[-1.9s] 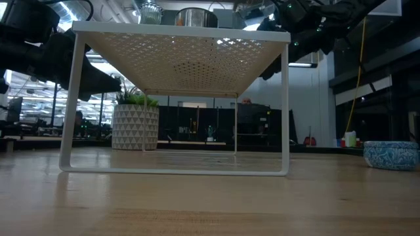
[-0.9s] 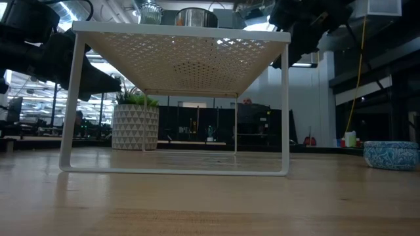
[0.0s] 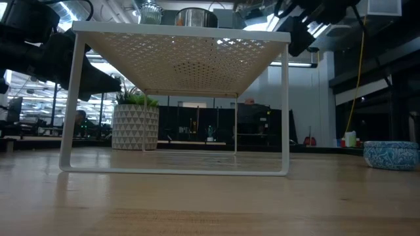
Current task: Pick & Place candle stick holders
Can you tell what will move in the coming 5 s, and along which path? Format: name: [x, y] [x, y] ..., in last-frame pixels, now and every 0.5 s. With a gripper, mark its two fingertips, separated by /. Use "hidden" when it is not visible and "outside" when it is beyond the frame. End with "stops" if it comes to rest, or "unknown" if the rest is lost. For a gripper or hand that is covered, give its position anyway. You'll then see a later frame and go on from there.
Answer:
right gripper: [295, 55]/[279, 52] [339, 63]/[320, 55] [372, 86]/[350, 74] [398, 120]/[367, 108] [402, 140]/[371, 132] [400, 144]/[371, 138] [402, 146]/[373, 140] [419, 151]/[375, 146] [419, 156]/[377, 150] [413, 159]/[378, 153] [407, 157]/[378, 150]

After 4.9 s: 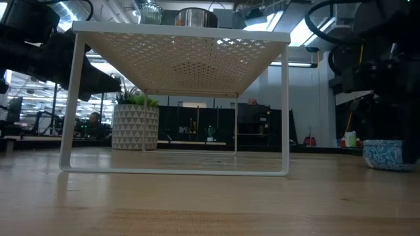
blue and white patterned candle holder: [390, 155] [385, 132] [342, 84] [293, 40] [255, 30] [243, 27] [241, 30] hidden hidden hidden hidden
right gripper: [409, 162]/[379, 155] [402, 136]/[371, 131] [353, 86]/[329, 76] [294, 41]/[285, 38] [257, 32]/[248, 29] [243, 30]/[237, 26] [241, 30]/[234, 28] [251, 21]/[243, 19] [276, 7]/[271, 2] [328, 17]/[316, 26] [355, 34]/[331, 41]

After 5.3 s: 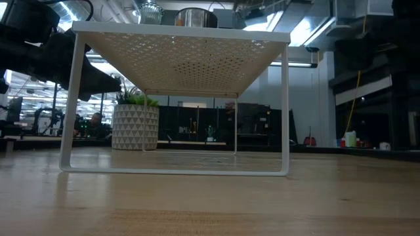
right gripper: [363, 37]/[335, 45] [349, 74]/[322, 77] [343, 72]/[317, 75] [345, 78]/[318, 81] [346, 85]/[319, 86] [347, 90]/[320, 90] stops

